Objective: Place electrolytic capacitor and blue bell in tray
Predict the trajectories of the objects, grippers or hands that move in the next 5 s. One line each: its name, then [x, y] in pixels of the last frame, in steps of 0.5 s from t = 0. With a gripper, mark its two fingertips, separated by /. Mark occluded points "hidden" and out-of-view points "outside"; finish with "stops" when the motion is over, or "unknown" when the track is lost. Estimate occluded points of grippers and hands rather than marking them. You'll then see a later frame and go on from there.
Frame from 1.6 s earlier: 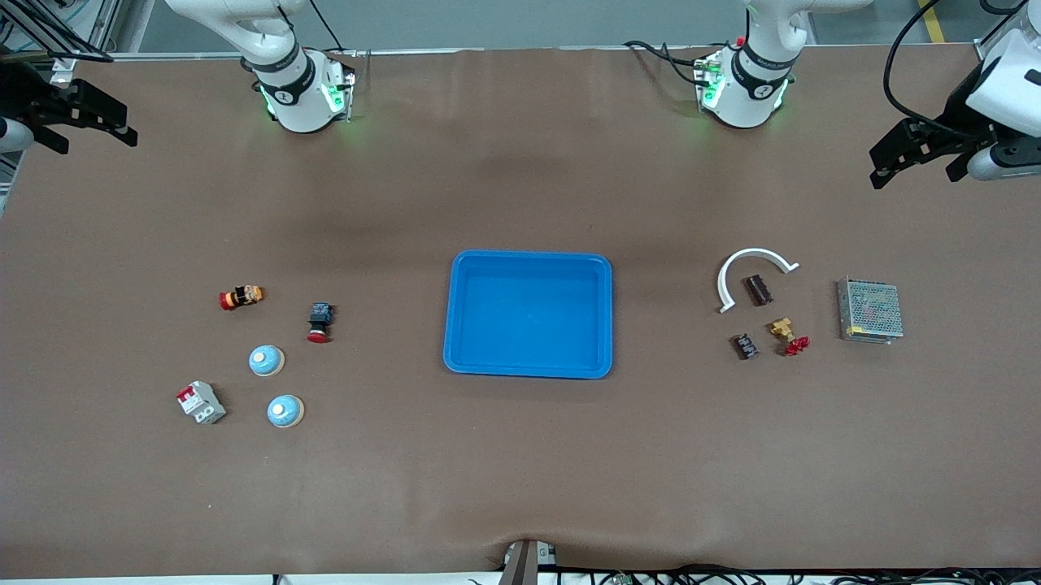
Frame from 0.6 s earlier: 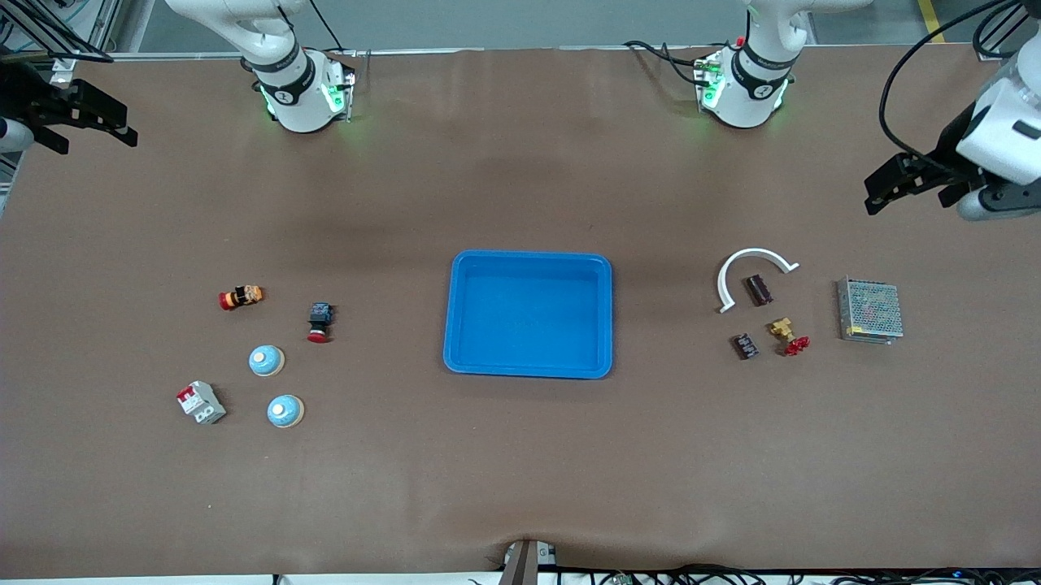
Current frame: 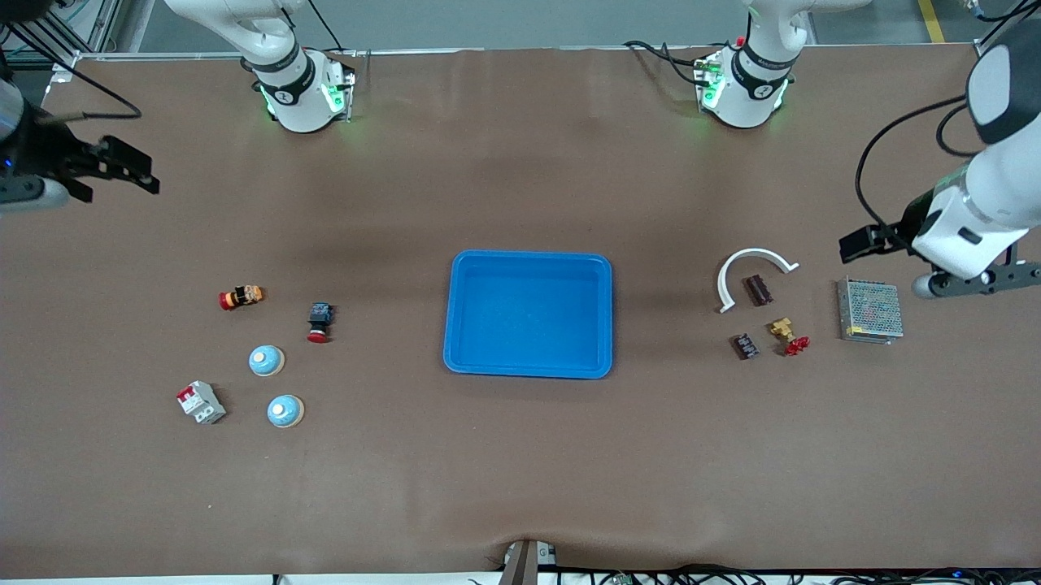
dark brown electrolytic capacitor: [758, 289] [758, 289] [758, 289] [758, 289] [758, 289] [758, 289] [758, 289] [758, 289] [750, 293] [723, 295] [668, 291]
robot's left gripper: [846, 256]/[906, 248] [816, 284]/[869, 276] [784, 293]/[830, 284] [765, 298]/[802, 288] [758, 297]/[787, 288] [751, 296]/[776, 288] [751, 297]/[769, 291] [751, 297]/[765, 293] [747, 301]/[761, 297] [735, 305]/[749, 301] [669, 298]/[684, 293]
robot's right gripper: [95, 196]/[156, 188] [128, 244]/[187, 234] [170, 288]/[224, 277] [207, 321]/[257, 306] [212, 349]/[254, 320] [206, 371]/[239, 334] [223, 379]/[253, 342] [235, 381]/[263, 344] [246, 378]/[273, 342] stops

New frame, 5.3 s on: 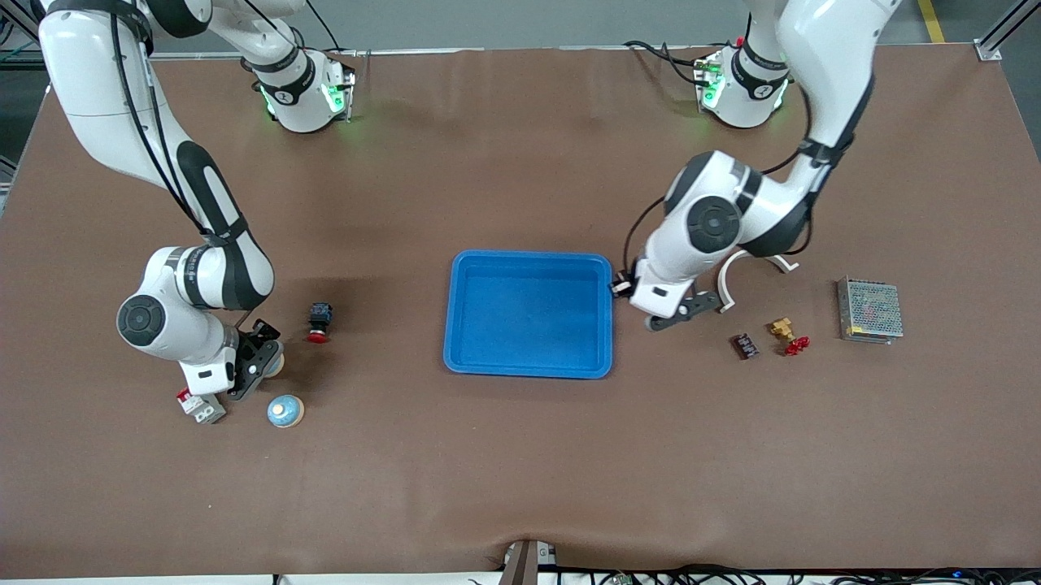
blue bell: [267, 359] [267, 359] [275, 354] [283, 349] [316, 336] [383, 314] [433, 303] [465, 297] [482, 295] [493, 294] [497, 294]
dark brown electrolytic capacitor: [623, 288] [586, 288] stops
robot's left gripper: [622, 292]/[637, 286] [585, 295]/[597, 287] [580, 291]/[591, 282] [578, 295]/[593, 284] [576, 314]/[609, 287] [666, 338]/[705, 314] [739, 357]/[771, 333] [739, 354]/[762, 337] [740, 350]/[757, 337] [740, 348]/[752, 340] [728, 354]/[741, 345]
robot's right gripper: [255, 375]/[276, 348] [257, 374]/[276, 350] [256, 374]/[276, 350] [254, 364]/[278, 341] [299, 341]/[328, 325] [368, 314]/[400, 305] [416, 295]/[449, 290] [447, 291]/[479, 288] [465, 289]/[496, 286] [474, 289]/[504, 286] [482, 290]/[511, 288]

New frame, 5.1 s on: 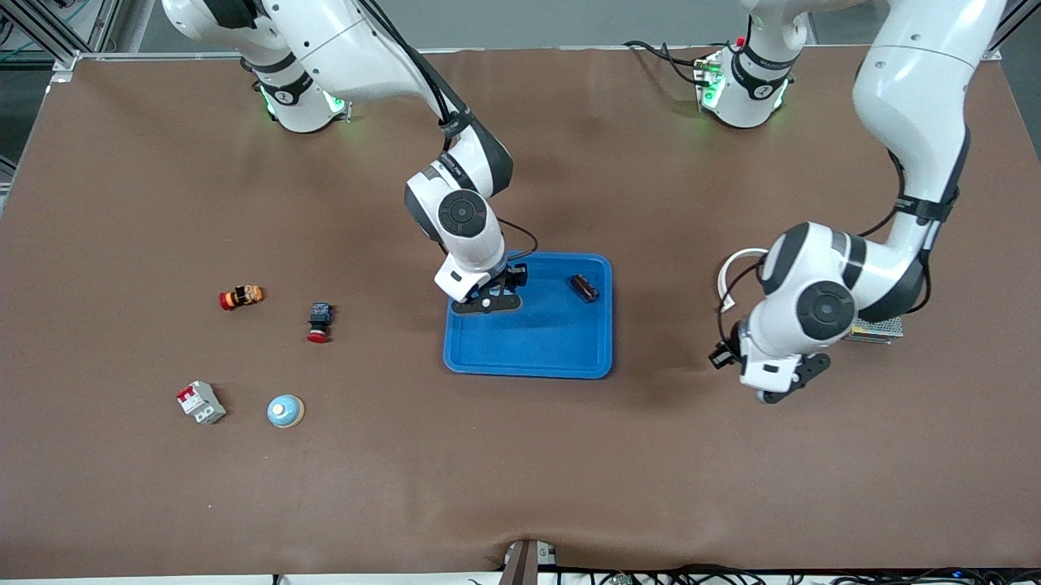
small black electrolytic capacitor: [722, 353] [640, 333] [582, 324] hidden hidden hidden hidden hidden [574, 325] stops
robot's left gripper: [721, 353]/[734, 344] [646, 335]/[660, 325] [584, 319]/[598, 311] [566, 322]/[580, 317] [568, 322]/[583, 319] [563, 328]/[593, 321] [580, 350]/[624, 337] [622, 357]/[669, 340] [720, 340]/[776, 325] [792, 289]/[857, 277] [870, 246]/[941, 239]
robot's right gripper: [483, 290]/[511, 287] [483, 292]/[512, 289] [484, 292]/[512, 289] [477, 292]/[517, 288] [453, 295]/[496, 288] [390, 330]/[434, 316] [320, 372]/[366, 353] [292, 398]/[334, 371] [262, 419]/[299, 384] [263, 427]/[293, 388] [270, 432]/[297, 392]

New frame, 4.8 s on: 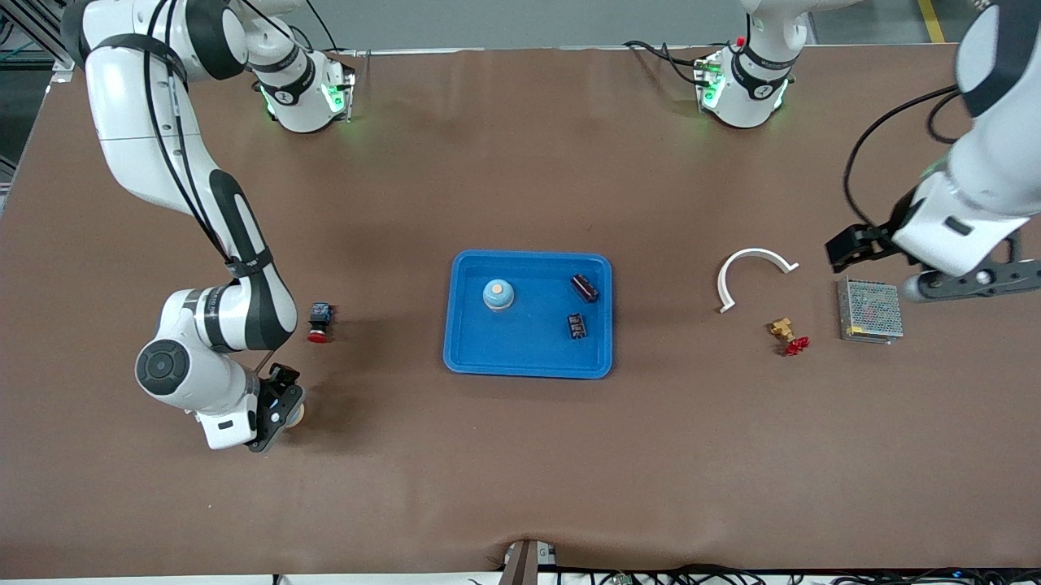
blue bell: [285, 411] [285, 411] [285, 411] [285, 411] [289, 409] [297, 406] [312, 400] [362, 381] [411, 363] [452, 350] [479, 343]
robot's left gripper: [834, 267]/[903, 259] [893, 217]/[964, 211] [882, 189]/[953, 184] [864, 188]/[934, 182] stops
robot's right gripper: [266, 430]/[294, 391] [271, 432]/[297, 392] [270, 433]/[295, 393] [274, 432]/[298, 393] [280, 427]/[298, 399] [288, 423]/[307, 396] [306, 415]/[329, 391] [349, 389]/[378, 372] [397, 363]/[429, 355] [436, 346]/[468, 341] [465, 340]/[496, 338]

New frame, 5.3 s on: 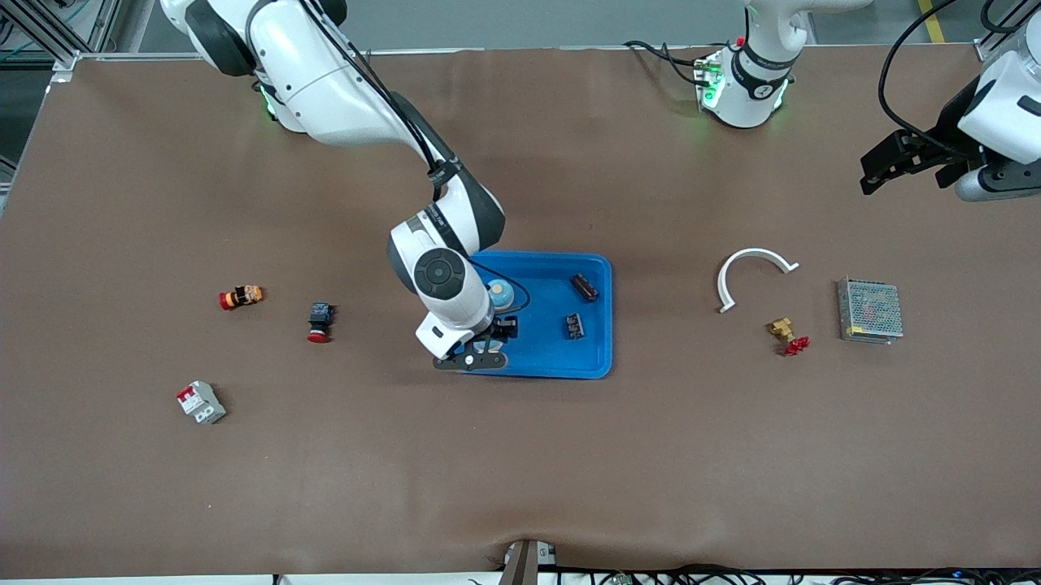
robot's right gripper: [474, 339]/[505, 337] [482, 338]/[512, 337] [482, 339]/[512, 337] [475, 339]/[517, 337] [455, 324]/[500, 323] [410, 285]/[462, 284] [322, 222]/[378, 219] [236, 199]/[294, 195] [143, 203]/[202, 204] [89, 206]/[148, 207] [90, 206]/[148, 207]

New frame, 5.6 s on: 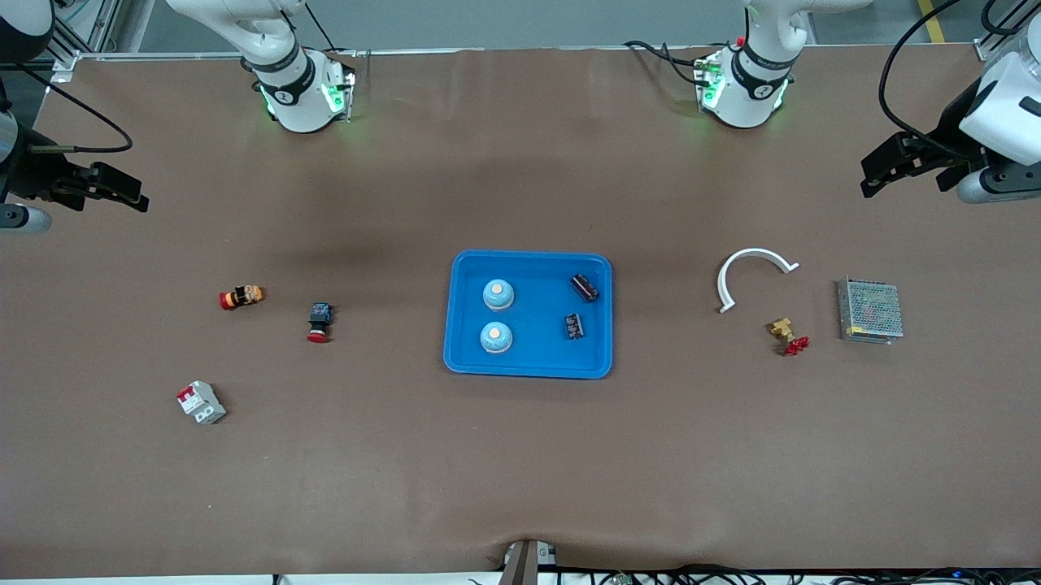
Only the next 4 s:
robot's right gripper: [87, 206]/[146, 207] [86, 200]/[145, 200] [85, 200]/[144, 200] [85, 200]/[145, 200] [77, 200]/[138, 200] [78, 196]/[139, 196] [75, 193]/[136, 194] [54, 191]/[115, 193] [49, 191]/[108, 193]

